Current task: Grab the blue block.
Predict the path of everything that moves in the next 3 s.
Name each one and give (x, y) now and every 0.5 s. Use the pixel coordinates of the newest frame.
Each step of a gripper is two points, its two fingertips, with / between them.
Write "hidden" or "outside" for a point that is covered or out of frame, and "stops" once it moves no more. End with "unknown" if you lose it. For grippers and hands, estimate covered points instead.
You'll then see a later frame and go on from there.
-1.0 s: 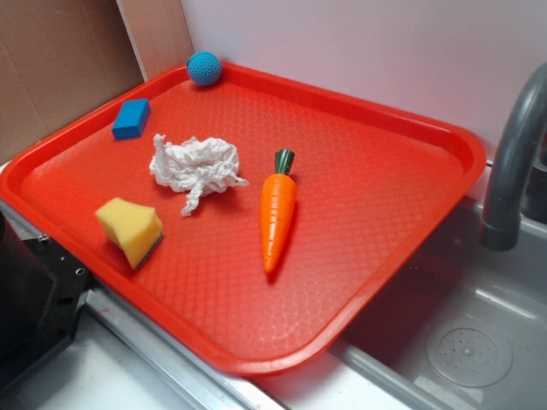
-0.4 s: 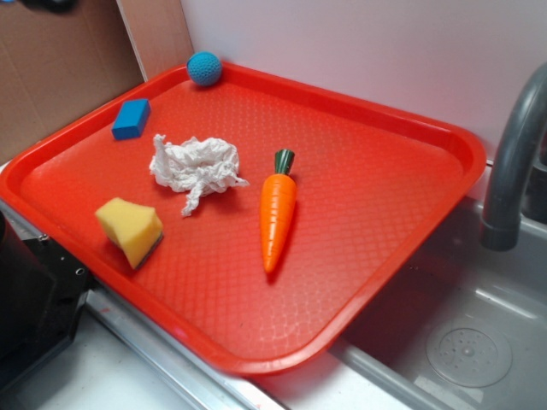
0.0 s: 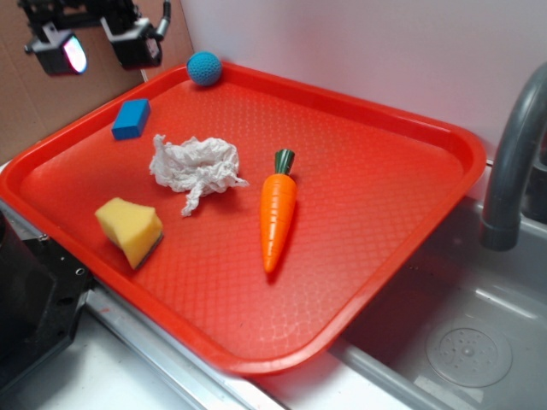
blue block: (131, 119) (132, 118) (134, 118) (144, 114) (140, 120) (162, 79) (185, 10)
black robot gripper: (74, 64)/(129, 58) (89, 90)/(140, 85) (105, 115)/(150, 113) (121, 118)/(164, 116) (121, 120)/(156, 121) (143, 74)/(178, 80) (167, 3)/(206, 12)

